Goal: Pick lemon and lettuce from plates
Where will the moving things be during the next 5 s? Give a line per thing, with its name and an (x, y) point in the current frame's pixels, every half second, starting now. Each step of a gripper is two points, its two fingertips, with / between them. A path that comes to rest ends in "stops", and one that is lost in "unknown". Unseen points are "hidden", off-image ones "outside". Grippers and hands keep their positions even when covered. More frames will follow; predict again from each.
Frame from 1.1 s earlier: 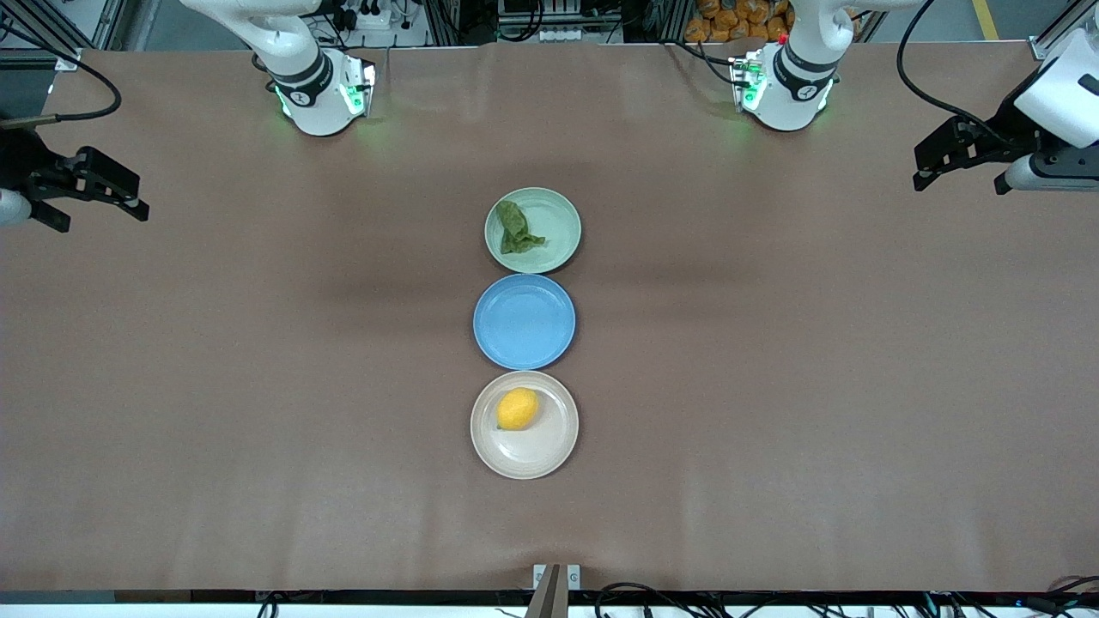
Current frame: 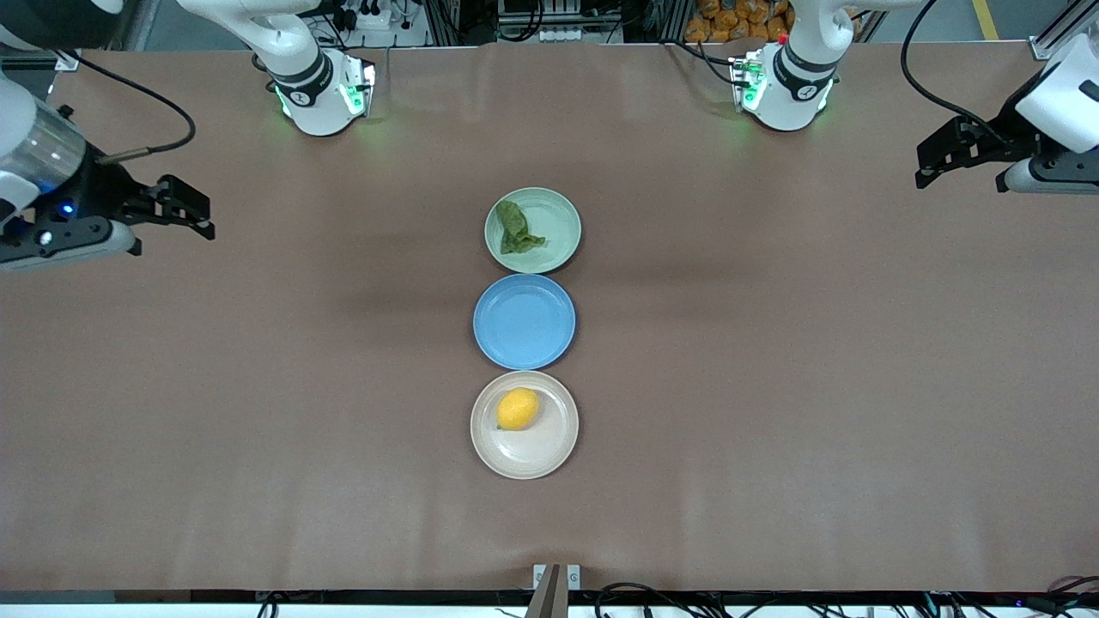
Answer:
yellow lemon: (517, 409) (517, 409) (517, 409) (517, 409) (517, 409) (517, 409) (517, 409) (516, 409) (508, 414) (476, 416) (417, 398)
robot's left gripper: (921, 183)/(995, 185) (887, 216)/(955, 219) (789, 274)/(850, 275) (724, 277)/(781, 278) (659, 267)/(710, 262) (592, 238)/(636, 221) (540, 232)/(577, 210) (514, 237)/(549, 213) (497, 234)/(532, 212) (495, 226)/(530, 205) (503, 216)/(516, 208)
robot's right gripper: (142, 247)/(209, 232) (227, 274)/(289, 269) (345, 332)/(396, 343) (433, 361)/(473, 384) (471, 384)/(504, 413) (485, 395)/(516, 425) (492, 397)/(522, 427) (502, 397)/(528, 424) (503, 404)/(524, 426) (474, 409)/(497, 433) (393, 385)/(423, 407)

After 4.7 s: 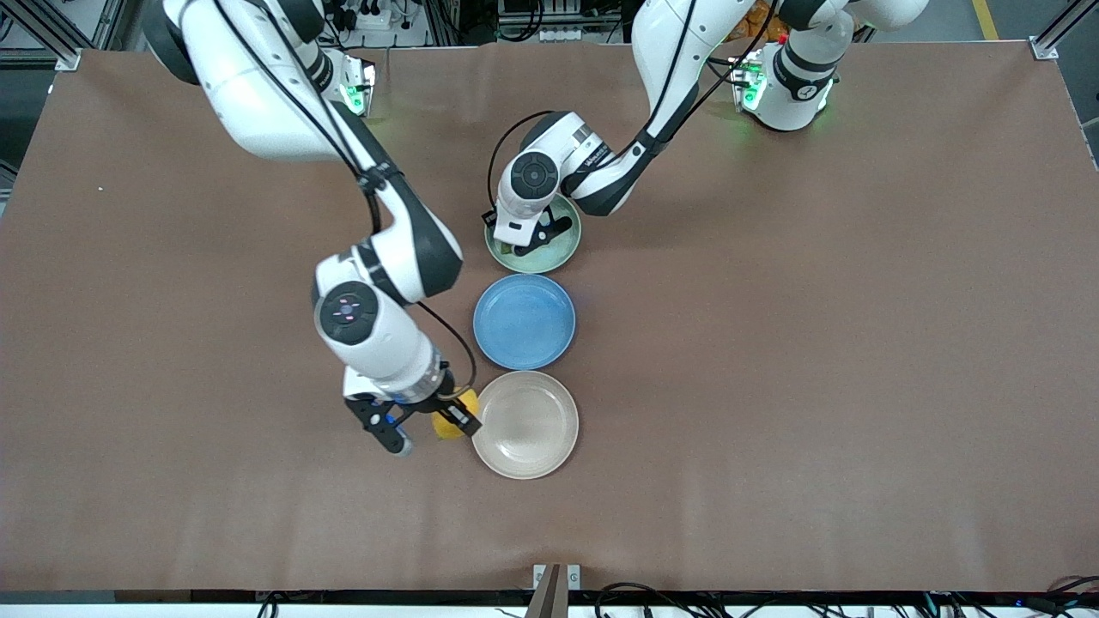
yellow lemon: (455, 415) (386, 383) (317, 350) (287, 339) (278, 340) stops
green lettuce leaf: (517, 230) (523, 235) (528, 240) (599, 263) (706, 295) (734, 308) (762, 321) (773, 326) stops
robot's left gripper: (497, 220)/(524, 204) (510, 215)/(512, 214) (524, 228)/(525, 227) (574, 233)/(575, 232) (690, 278)/(691, 277) (764, 295)/(765, 293) (785, 309)/(811, 292) (813, 334)/(859, 305) (845, 305)/(903, 286) (897, 239)/(972, 231) (901, 211)/(981, 215)
robot's right gripper: (446, 403)/(471, 427) (331, 356)/(366, 373) (276, 335)/(313, 339) (272, 334)/(306, 335) (265, 338)/(298, 338) (267, 341)/(303, 340) (239, 348)/(286, 348) (191, 345)/(248, 346) (159, 316)/(222, 319) (127, 271)/(194, 273) (121, 240)/(189, 237)

